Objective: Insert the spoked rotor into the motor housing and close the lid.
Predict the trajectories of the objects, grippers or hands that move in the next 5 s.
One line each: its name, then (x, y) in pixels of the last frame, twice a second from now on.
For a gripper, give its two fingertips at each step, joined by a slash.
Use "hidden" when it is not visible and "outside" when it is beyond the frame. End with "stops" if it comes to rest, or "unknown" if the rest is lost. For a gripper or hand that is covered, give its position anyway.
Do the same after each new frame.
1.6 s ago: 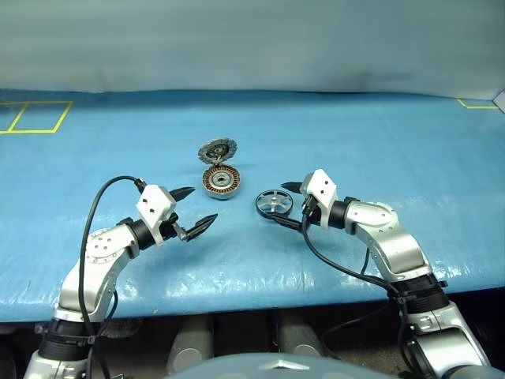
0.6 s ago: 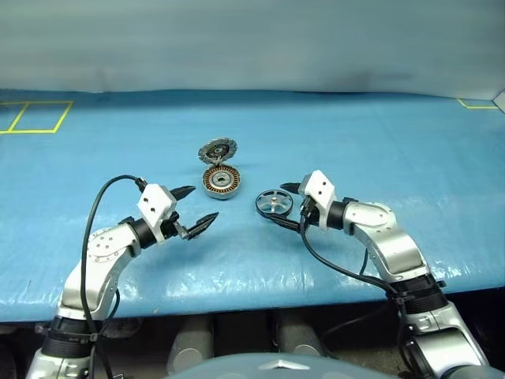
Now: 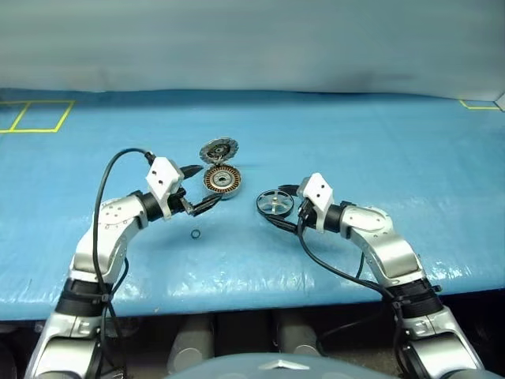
round motor housing with copper coils: (222, 182) (222, 182) (222, 182) (222, 182) (222, 182) (221, 182) (216, 184) (222, 193) (234, 208) (238, 215) (238, 215)
round metal housing lid: (219, 151) (219, 151) (219, 151) (219, 151) (219, 151) (218, 151) (212, 153) (219, 161) (234, 173) (243, 182) (242, 182)
left gripper: (203, 167)/(223, 194) (214, 170)/(213, 196) (223, 173)/(205, 198) (224, 175)/(205, 199) (226, 180)/(209, 204) (220, 183)/(212, 201) (215, 186)/(211, 200) (219, 195)/(213, 209) (230, 208)/(222, 223) (234, 212)/(221, 231) (237, 216)/(219, 239)
right gripper: (278, 187)/(261, 214) (278, 186)/(260, 213) (279, 186)/(261, 213) (284, 188)/(265, 217) (287, 187)/(270, 218) (288, 187)/(270, 217) (291, 185)/(271, 215) (293, 186)/(272, 215) (294, 188)/(273, 216) (292, 185)/(272, 215) (289, 186)/(270, 216)

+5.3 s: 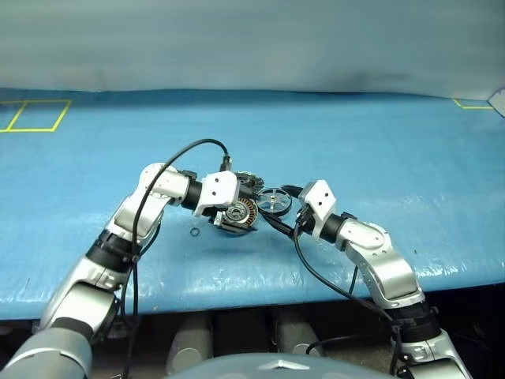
small metal washer ring: (195, 232) (196, 231) (195, 232) (195, 232) (195, 232) (194, 231) (196, 227) (221, 207) (233, 209) stops
left gripper: (261, 197)/(257, 229) (210, 214)/(220, 239) (196, 212)/(209, 233) (192, 217)/(207, 236) (193, 220)/(206, 235) (197, 227)/(203, 233) (199, 223)/(205, 228) (223, 203)/(227, 210) (235, 205)/(238, 212) stops
right gripper: (281, 186)/(261, 214) (280, 197)/(262, 222) (277, 205)/(262, 231) (274, 205)/(259, 233) (271, 207)/(257, 235) (271, 209)/(257, 237) (269, 208)/(256, 236) (271, 212)/(256, 239) (271, 216)/(257, 245) stops

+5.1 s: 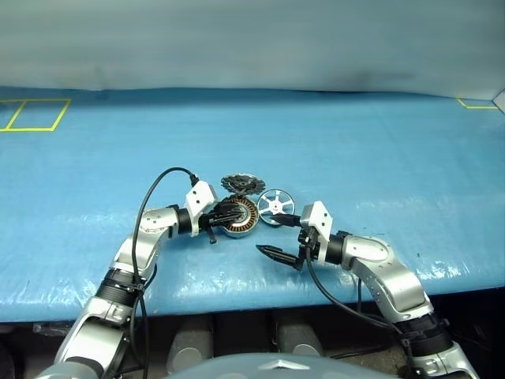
left gripper: (238, 205)/(242, 213) (233, 203)/(238, 212) (225, 201)/(231, 211) (224, 202)/(227, 207) (242, 205)/(243, 209) (239, 204)/(240, 207) (235, 207)/(237, 210) (237, 208)/(238, 211) (238, 209)/(240, 212) (240, 211)/(241, 213) (241, 206)/(241, 209)
right gripper: (270, 217)/(256, 246) (268, 216)/(255, 243) (266, 215)/(254, 240) (263, 217)/(256, 233) (262, 221)/(259, 228) (262, 222)/(260, 227) (262, 222)/(260, 226) (262, 221)/(260, 226) stops

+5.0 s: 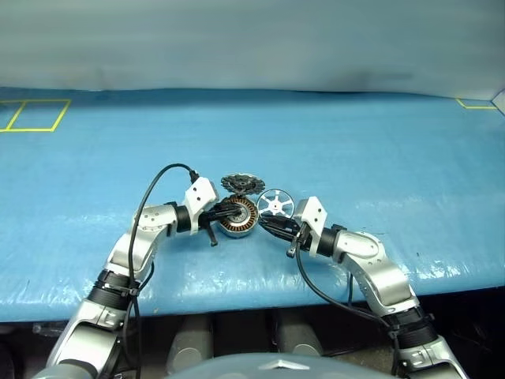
left gripper: (241, 206)/(241, 209) (245, 214)/(245, 217) (244, 209)/(245, 212) (241, 209)/(242, 212) (241, 212)/(241, 215) (240, 215)/(241, 218) (233, 216)/(234, 219) (225, 218)/(226, 221) (225, 220)/(226, 223) (228, 225)/(229, 228) (228, 228)/(229, 231)
right gripper: (260, 218)/(258, 223) (261, 216)/(259, 221) (262, 216)/(259, 221) (262, 216)/(260, 220) (262, 215)/(259, 220) (261, 214)/(259, 220) (269, 207)/(266, 212) (279, 198)/(275, 203) (280, 191)/(269, 208) (279, 195)/(268, 210) (278, 196)/(268, 212)

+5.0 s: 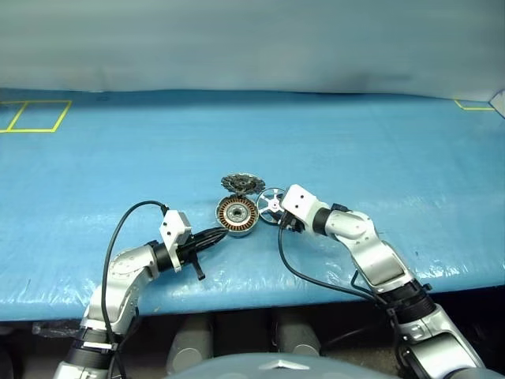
spoked metal rotor: (275, 206) (278, 206) (283, 207) (280, 210) (264, 208) (255, 206) (246, 206) (241, 208) (236, 213) stops
right gripper: (278, 196)/(268, 212) (282, 200)/(276, 211) (287, 202)/(282, 212) (285, 203)/(276, 213) (268, 202)/(264, 210) (260, 201)/(255, 207) (251, 200)/(247, 207) (248, 200)/(241, 207) (250, 201)/(237, 212) (257, 201)/(244, 212) (242, 208)/(237, 212)

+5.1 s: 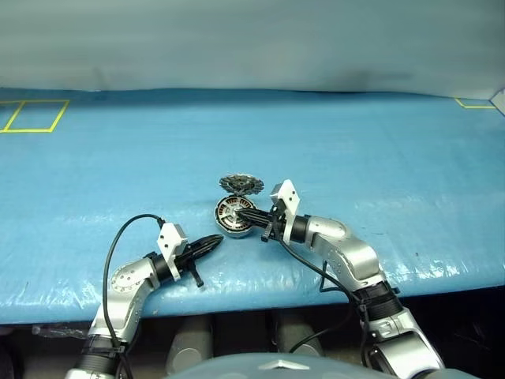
round metal housing lid: (241, 185) (241, 186) (241, 187) (240, 186) (240, 186) (239, 186) (236, 191) (232, 212) stops
left gripper: (223, 235)/(223, 238) (221, 236)/(222, 239) (221, 237)/(222, 239) (221, 236)/(222, 239) (220, 236)/(221, 238) (218, 237)/(219, 239) (214, 237)/(216, 239) (205, 234)/(206, 236) (203, 234)/(204, 237) (206, 234)/(208, 236) (209, 233)/(211, 235)
right gripper: (238, 210)/(235, 212) (234, 210)/(232, 212) (231, 211)/(230, 213) (250, 211)/(248, 213) (284, 196)/(282, 198) (268, 161)/(266, 163) (239, 170)/(237, 172) (227, 203)/(225, 206) (224, 207)/(221, 212) (230, 202)/(222, 216) (235, 199)/(223, 219)

